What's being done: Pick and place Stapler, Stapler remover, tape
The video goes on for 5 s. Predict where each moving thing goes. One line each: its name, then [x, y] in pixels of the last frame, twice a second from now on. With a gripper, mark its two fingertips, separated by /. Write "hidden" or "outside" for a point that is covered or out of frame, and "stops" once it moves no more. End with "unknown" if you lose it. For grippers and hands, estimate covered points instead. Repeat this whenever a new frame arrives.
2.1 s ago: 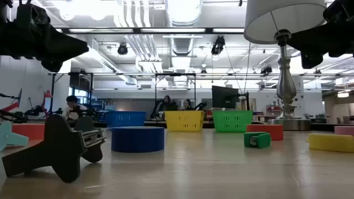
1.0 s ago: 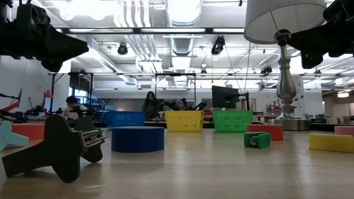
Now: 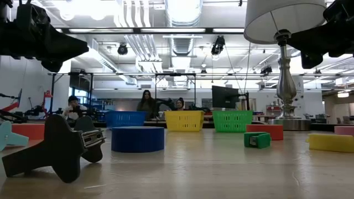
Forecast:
robot's left gripper: [87, 53]/[86, 49] [87, 53]/[86, 49] [87, 53]/[86, 49] [87, 53]/[86, 49] [87, 53]/[86, 49] [87, 53]/[86, 49] [87, 53]/[86, 49] [87, 53]/[86, 49] [85, 52]/[87, 49] [89, 36]/[89, 30] [125, 43]/[127, 39]
robot's right gripper: [290, 39]/[287, 42] [290, 39]/[286, 43] [290, 39]/[287, 42] [290, 39]/[287, 43] [290, 39]/[287, 42] [290, 39]/[287, 43] [290, 34]/[287, 39] [290, 33]/[287, 39] [289, 23]/[286, 28] [288, 7]/[287, 11] [274, 14]/[273, 21]

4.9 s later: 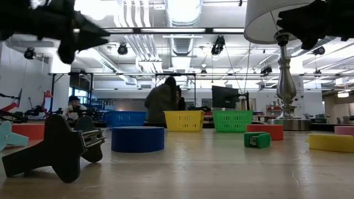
robot's left gripper: [113, 45]/[115, 40] [145, 72]/[149, 71] [156, 113]/[161, 112] [149, 126]/[159, 126] [146, 132]/[154, 134] [150, 131]/[152, 132] [134, 92]/[136, 94] [124, 107]/[125, 108] [122, 115]/[124, 117] [119, 113]/[121, 118] [132, 93]/[135, 96]
robot's right gripper: [277, 16]/[276, 23] [267, 17]/[267, 23] [267, 8]/[267, 14] [268, 2]/[268, 6] outside/[269, 2] [267, 3]/[267, 7] [252, 16]/[252, 20] [236, 26]/[237, 28] [227, 35]/[228, 36] [258, 60]/[242, 66] [257, 116]/[240, 118]

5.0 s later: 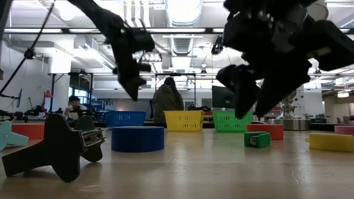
small green stapler: [257, 140] [256, 140] [232, 140] [191, 140] [188, 140] [179, 140] [180, 140] [175, 129] [167, 112] [158, 94] [155, 87]
robot's left gripper: [132, 93]/[135, 96] [140, 61]/[143, 61] [148, 58]/[150, 58] [139, 79]/[141, 79] [136, 85]/[138, 85] [137, 85]/[139, 84] [139, 84]/[140, 83] [150, 79]/[151, 76] [152, 86]/[153, 84] stops
robot's right gripper: [257, 116]/[240, 118] [271, 148]/[253, 147] [257, 147]/[252, 146] [239, 135]/[235, 135] [207, 139]/[193, 133] [190, 150]/[170, 141] [189, 151]/[185, 149] [183, 110]/[181, 109] [177, 101]/[176, 100] [161, 94]/[161, 93] [154, 89]/[155, 88]

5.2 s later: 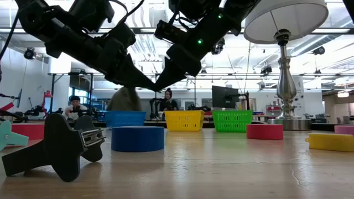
small green stapler: [155, 87] [155, 88] [149, 91] [134, 101] [127, 112] hidden hidden hidden hidden hidden hidden
small yellow stapler: [332, 143] [332, 143] [332, 143] [332, 143] [332, 143] [332, 143] [331, 142] [328, 142] [325, 141] [321, 141] [307, 136]
robot's left gripper: [152, 86]/[152, 85] [151, 86]/[152, 86] [148, 86]/[149, 86] [121, 98]/[123, 99] [121, 105]/[123, 106] [121, 104]/[124, 105] [122, 116]/[124, 118] [125, 114]/[128, 116] [128, 104]/[132, 106] [134, 69]/[138, 69] [136, 55]/[139, 54]
robot's right gripper: [154, 88]/[155, 88] [155, 89]/[155, 88] [180, 104]/[179, 101] [204, 111]/[203, 108] [267, 116]/[260, 115] [332, 121]/[319, 121] [341, 121]/[325, 120] [332, 123]/[315, 120] [331, 136]/[314, 131] [330, 153]/[315, 146] [316, 146]/[312, 144]

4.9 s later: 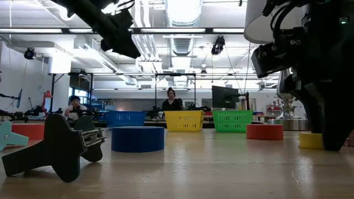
small yellow stapler: [318, 141] [267, 117] [210, 100] [169, 81] [171, 84] [172, 84] [173, 83] hidden hidden hidden hidden
robot's left gripper: [135, 55]/[138, 54] [142, 50]/[144, 47] [147, 43]/[143, 36] [165, 75]/[162, 71] [173, 83]/[170, 82] [173, 84]/[172, 83] [162, 76]/[162, 76] [123, 83]/[125, 83] [126, 110]/[129, 110] [135, 104]/[139, 104] [147, 69]/[148, 66]
robot's right gripper: [321, 149]/[315, 146] [274, 123]/[269, 121] [214, 107]/[211, 105] [173, 87]/[172, 86] [174, 89]/[174, 88] [174, 89]/[175, 88] [189, 99]/[189, 96] [192, 101]/[193, 99] [192, 101]/[193, 99] [193, 102]/[194, 100] [226, 85]/[229, 88]

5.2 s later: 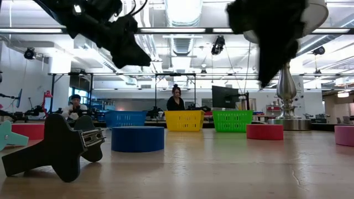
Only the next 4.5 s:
pale green staple remover: hidden hidden hidden hidden hidden hidden [280, 113] [195, 89] [186, 104] hidden
robot's left gripper: [149, 64]/[150, 60] [150, 63]/[151, 59] [154, 55]/[155, 50] [154, 55]/[155, 51] [154, 55]/[155, 51] [154, 56]/[155, 51] [154, 51]/[154, 45] [148, 38]/[145, 29] [145, 46]/[143, 39] [145, 46]/[143, 40]
robot's right gripper: [263, 80]/[265, 84] outside outside outside outside outside [254, 107]/[250, 108] [179, 82]/[179, 81] [181, 106]/[182, 105] [181, 119]/[182, 117]

